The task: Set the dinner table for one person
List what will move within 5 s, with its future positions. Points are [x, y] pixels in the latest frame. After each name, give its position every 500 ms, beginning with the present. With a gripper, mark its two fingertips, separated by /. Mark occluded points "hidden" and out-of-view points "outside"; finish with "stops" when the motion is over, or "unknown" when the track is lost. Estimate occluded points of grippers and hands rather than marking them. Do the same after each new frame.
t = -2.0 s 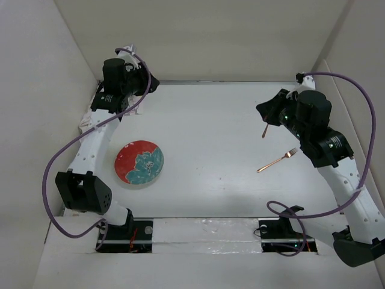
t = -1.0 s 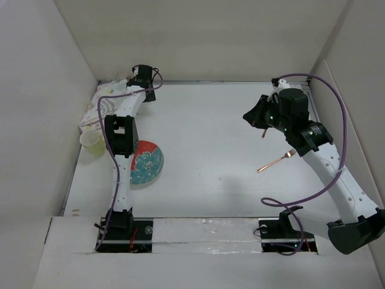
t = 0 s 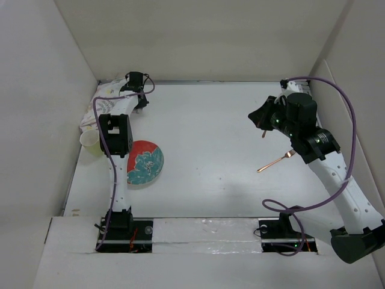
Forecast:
animal-print cloth placemat: [110, 106] [111, 106] [111, 106] [111, 105] [168, 109] [191, 114] [194, 116] [194, 116] [194, 116] [200, 118] [206, 121]
robot's left gripper: [142, 108]/[143, 108] [146, 110]/[147, 110] [139, 118]/[148, 116] [141, 114]/[142, 114] [189, 116]/[190, 116] [200, 117]/[203, 118] [197, 121]/[209, 124] [202, 124]/[203, 124] [188, 120]/[189, 120] [186, 121]/[198, 123] [200, 130]/[211, 135]
robot's right gripper: [249, 114]/[249, 114] [250, 114]/[250, 114] [248, 114]/[248, 114] [248, 114]/[248, 114] [246, 113]/[246, 113] [243, 126]/[243, 126] [229, 126]/[237, 130] [225, 126]/[231, 129] [228, 126]/[228, 126] [233, 115]/[233, 115] [237, 123]/[237, 123]

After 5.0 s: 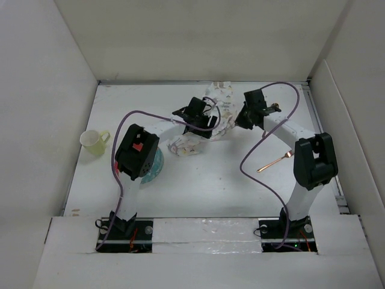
animal-print cloth placemat: [206, 121] [214, 122] [211, 120] [208, 118] [214, 121] [215, 121] [215, 121] [207, 120] [206, 100] [203, 80] [202, 76]
robot's left gripper: [200, 130]/[211, 135] [210, 134]/[213, 136] [191, 111]/[192, 111] [149, 100]/[152, 99] [195, 130]/[202, 133] [188, 136]/[195, 140] [189, 138]/[190, 138] [167, 105]/[168, 105] [126, 64]/[127, 63] [136, 57]/[137, 56] [131, 89]/[131, 88]
robot's right gripper: [237, 123]/[237, 123] [247, 123]/[247, 123] [250, 122]/[250, 122] [255, 127]/[255, 127] [253, 127]/[253, 127] [252, 128]/[252, 128] [252, 129]/[252, 129] [255, 117]/[255, 117] [286, 69]/[286, 69] [271, 51]/[271, 51] [269, 83]/[269, 83]

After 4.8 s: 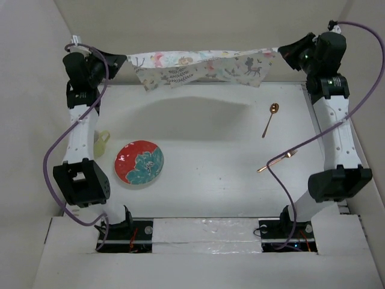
animal-print cloth placemat: [202, 68] [201, 90] [201, 111] [200, 123] [201, 129] [201, 132] stops
red and teal plate: [139, 163] [139, 163] [139, 163] [139, 163] [139, 163] [139, 163] [139, 163] [137, 163] [133, 166] [140, 173] [187, 135]
robot's left gripper: [125, 56]/[125, 55] [140, 122]/[141, 121] [141, 138]/[141, 137] [138, 145]/[139, 144] [136, 149]/[137, 148] [134, 140]/[137, 137] [141, 132]/[142, 132] [153, 130]/[155, 129] [151, 122]/[154, 122] [141, 105]/[145, 103] [145, 96]/[148, 95]
robot's right gripper: [279, 48]/[279, 48] [258, 121]/[258, 121] [262, 135]/[262, 135] [264, 142]/[264, 142] [266, 151]/[266, 151] [255, 143]/[258, 145] [176, 169]/[185, 171] [151, 175]/[158, 178] [147, 177]/[147, 177] [152, 185]/[152, 185] [211, 122]/[211, 122]

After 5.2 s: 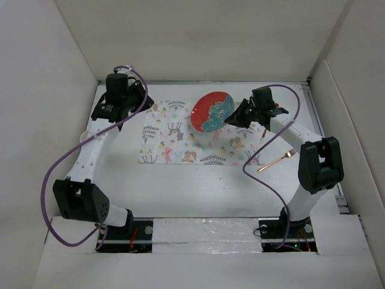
red and teal plate: [212, 112] [204, 116] [200, 122] [201, 128] stops
pale green mug: [94, 142] [94, 142] [94, 142] [94, 142] hidden [94, 142] [94, 142] [98, 142] [147, 126] [175, 117] [178, 120]
robot's left gripper: [149, 102]/[153, 101] [145, 131]/[152, 129] [138, 157]/[147, 154] [138, 151]/[144, 148] [113, 130]/[120, 124] [94, 128]/[100, 122] [94, 130]/[98, 127] [101, 135]/[102, 133] [146, 105]/[148, 105] [181, 111]/[183, 111] [187, 114]/[189, 113]
robot's right gripper: [224, 121]/[225, 121] [216, 125]/[216, 126] [214, 129]/[214, 129] [214, 136]/[218, 140] [216, 125]/[228, 132] [220, 142]/[222, 142] [218, 145]/[221, 146] [217, 144]/[219, 145] [220, 126]/[220, 126] [201, 129]/[211, 125] [188, 133]/[201, 125]

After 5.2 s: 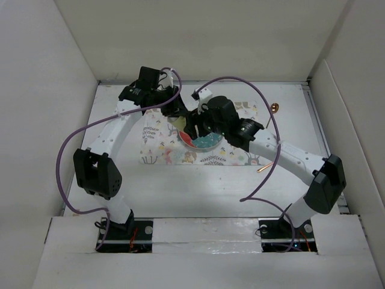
pale green mug: [179, 122] [188, 125] [199, 127] [217, 120] [240, 102] [247, 88] [247, 97] [247, 100] [246, 103] stops
robot's left gripper: [189, 115]/[190, 114] [188, 117]/[189, 116] [188, 103]/[195, 101] [180, 83]/[189, 80] [172, 110]/[182, 108] [171, 116]/[181, 114] [173, 119]/[182, 117] [174, 123]/[183, 121] [173, 126]/[182, 124] [175, 128]/[181, 127] [175, 137]/[178, 137]
robot's right gripper: [184, 128]/[195, 122] [182, 122]/[186, 120] [192, 124]/[194, 122] [219, 113]/[222, 113] [242, 96]/[245, 96] [248, 82]/[251, 83] [248, 92]/[250, 93] [248, 96]/[251, 97] [243, 105]/[250, 106] [261, 97]/[267, 100] [270, 111]/[276, 115]

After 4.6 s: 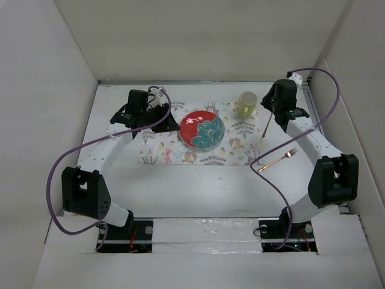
copper spoon: [270, 119] [270, 119] [270, 116] [268, 108] [256, 104] [242, 119] [232, 131] stops
robot's left gripper: [175, 128]/[180, 128] [175, 137]/[178, 137] [174, 136]/[177, 136] [174, 136]/[177, 136] [174, 137]/[178, 136] [173, 139]/[177, 139] [174, 140]/[178, 139] [188, 143]/[190, 143] [262, 148]/[270, 154] [272, 158]/[283, 165] [275, 157]/[280, 161]
robot's right gripper: [265, 98]/[268, 100] [269, 112]/[276, 116] [270, 119]/[274, 121] [277, 125]/[277, 125] [246, 97]/[246, 97] [232, 122]/[232, 122] [233, 130]/[233, 130] [234, 119]/[235, 119] [299, 93]/[299, 93] [290, 101]/[290, 101] [286, 108]/[286, 108]

